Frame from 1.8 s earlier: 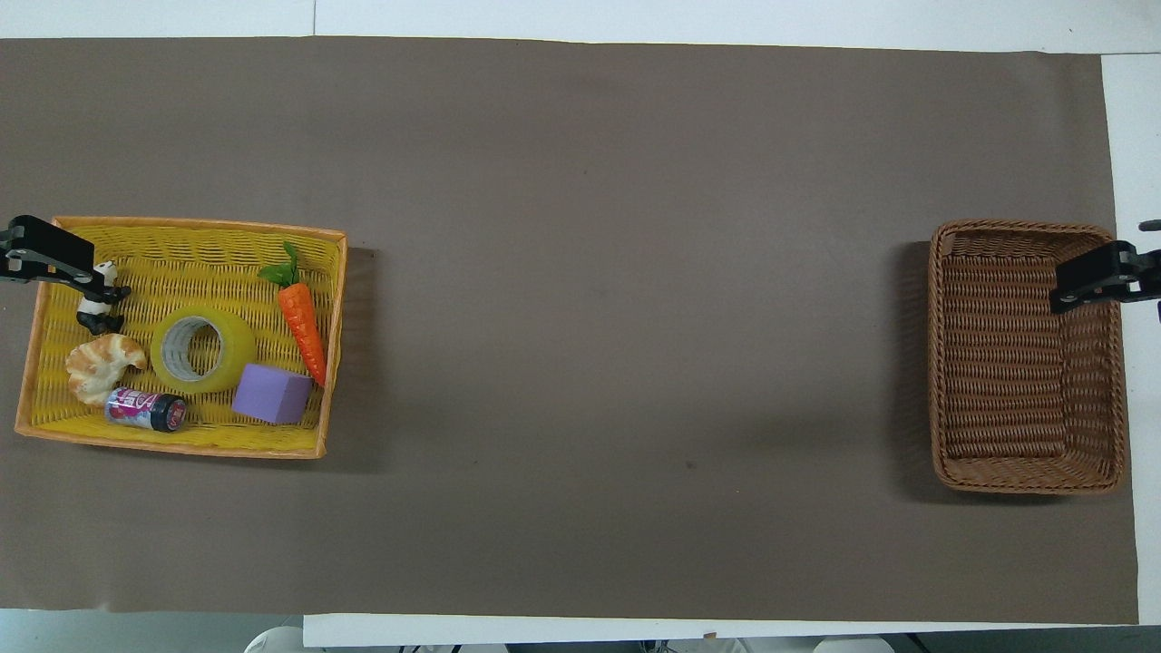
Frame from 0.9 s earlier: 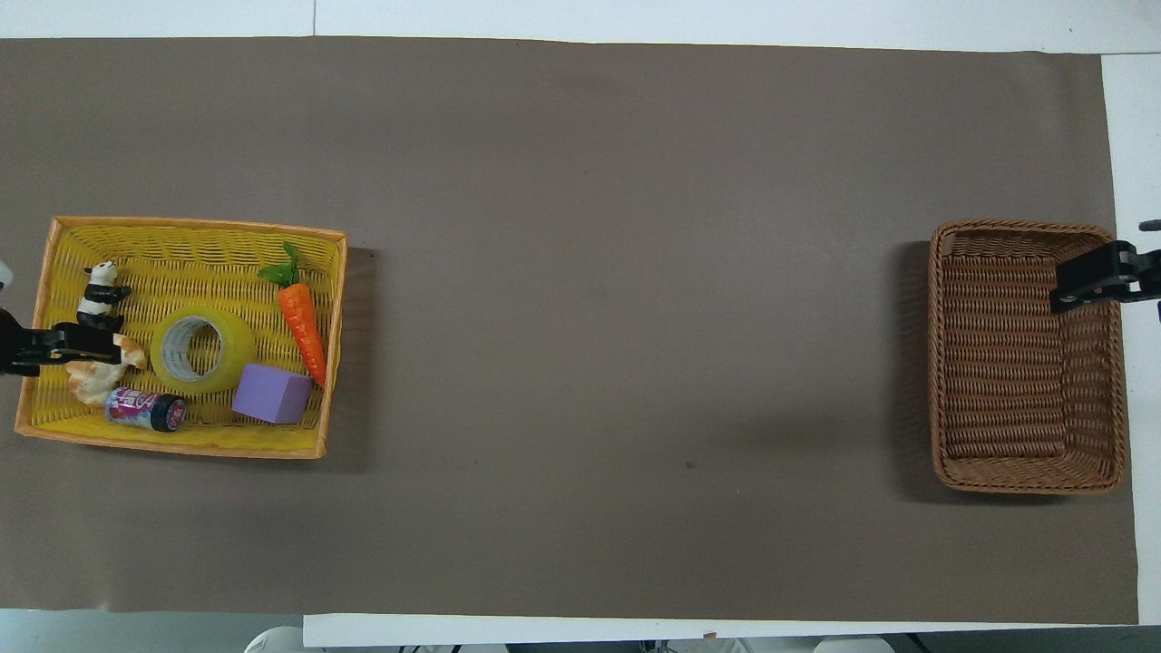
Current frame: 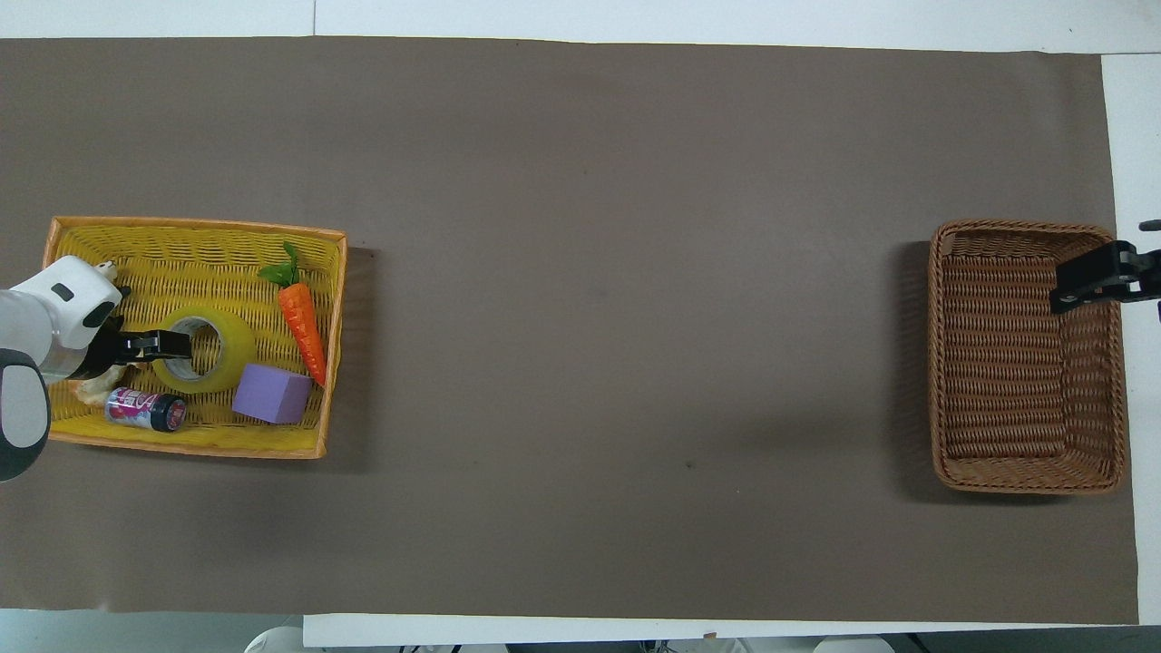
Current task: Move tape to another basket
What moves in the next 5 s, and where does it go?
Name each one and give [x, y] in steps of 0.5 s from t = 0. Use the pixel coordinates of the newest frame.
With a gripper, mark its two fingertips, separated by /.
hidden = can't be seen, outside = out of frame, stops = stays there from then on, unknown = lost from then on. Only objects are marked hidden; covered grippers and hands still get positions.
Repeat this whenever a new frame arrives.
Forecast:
yellow tape roll: [201, 348] [201, 348] [203, 349] [194, 338] [284, 299] [431, 275] [481, 266] [497, 268] stops
robot's left gripper: [181, 350]/[120, 357] [199, 343]/[139, 350] [202, 351]/[158, 356] [179, 351]/[164, 353] [251, 295]/[235, 300] [432, 315]/[417, 323] [481, 293]/[466, 303] stops
robot's right gripper: [1159, 313]/[1058, 303] [1159, 313]/[1058, 303] [1159, 313]/[1058, 303] [1159, 313]/[1058, 303] [1159, 313]/[1058, 303] [1159, 313]/[1058, 303] [1159, 315]/[1058, 305] [1010, 299]/[953, 285] [713, 261]/[671, 238] [581, 277]/[533, 250] [562, 279]/[516, 254]

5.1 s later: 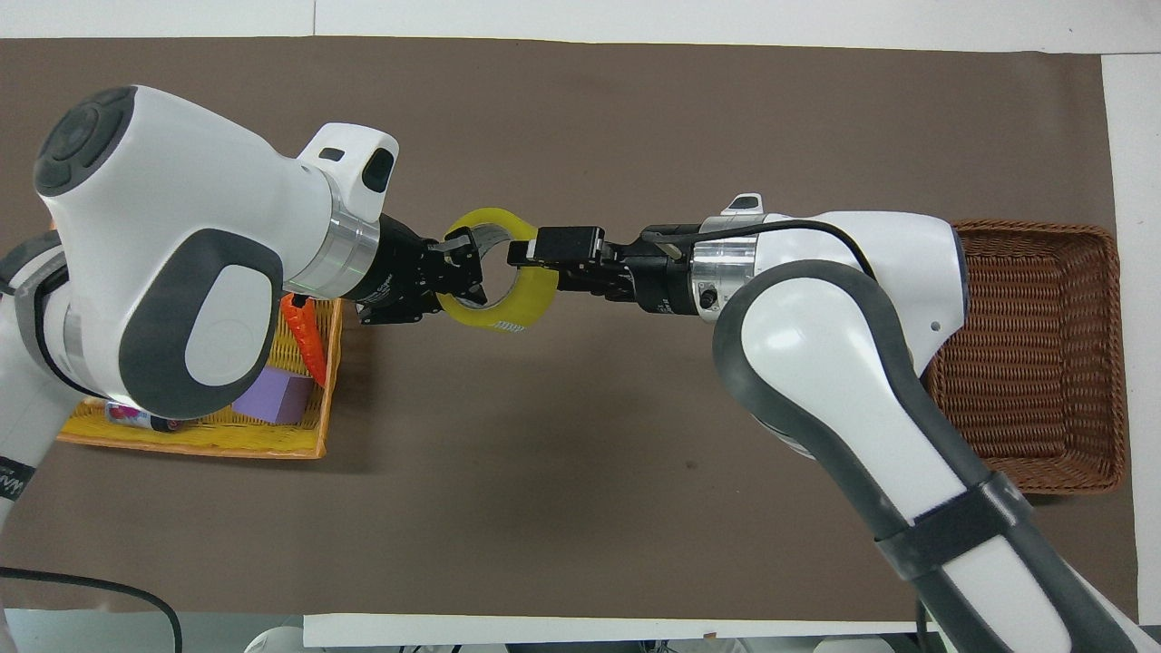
yellow tape roll: [497, 268] [495, 272] [495, 272] [495, 274] [495, 274] [528, 265] [831, 283] [1035, 387] [1028, 389] [1016, 376] [1015, 365]
robot's left gripper: [476, 294]/[461, 303] [476, 295]/[460, 305] [476, 296]/[460, 305] [479, 292]/[456, 306] [339, 230]/[265, 280] [71, 237]/outside [74, 239]/outside [84, 239]/outside [104, 233]/[12, 254] [101, 244]/[0, 259] [91, 247]/outside
robot's right gripper: [561, 278]/[516, 254] [544, 273]/[516, 258] [544, 273]/[516, 259] [544, 274]/[516, 260] [544, 276]/[516, 262] [586, 263]/[561, 250] [864, 267]/[854, 260] [1084, 380]/[1081, 383] [1057, 378]/[1057, 382] [1041, 361]/[1039, 364] [1042, 356]/[1038, 360]

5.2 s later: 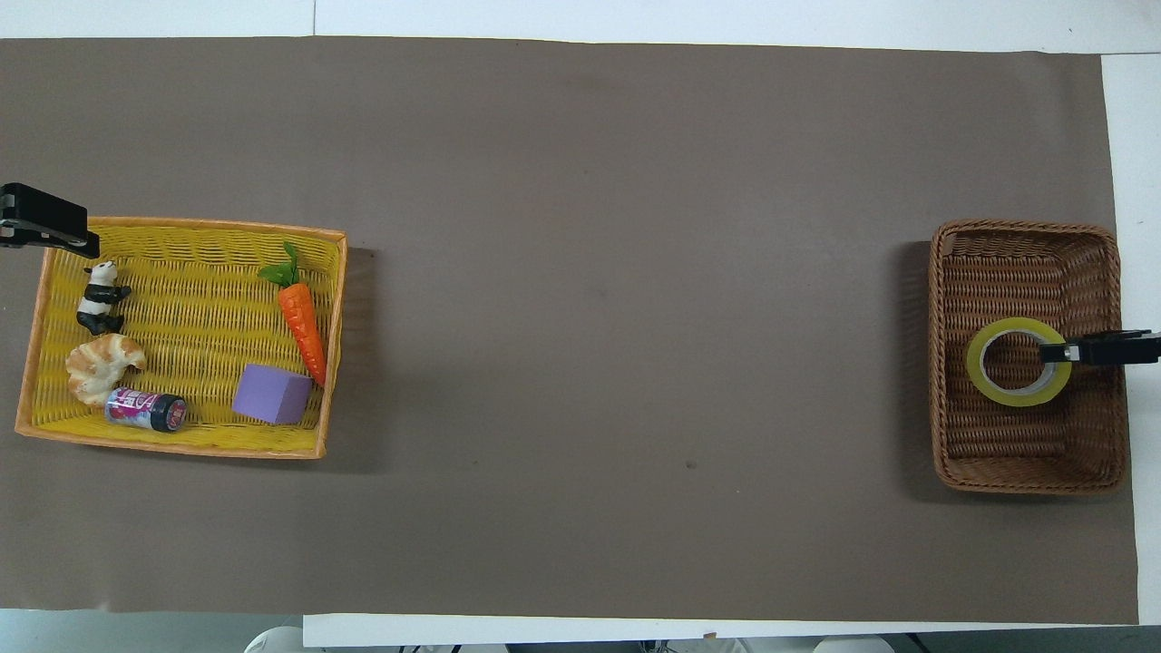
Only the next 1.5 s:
robot's right gripper: [1047, 346]/[1040, 352] [1125, 291]/[1082, 317] [1148, 313]/[1064, 326] outside/[1106, 277]

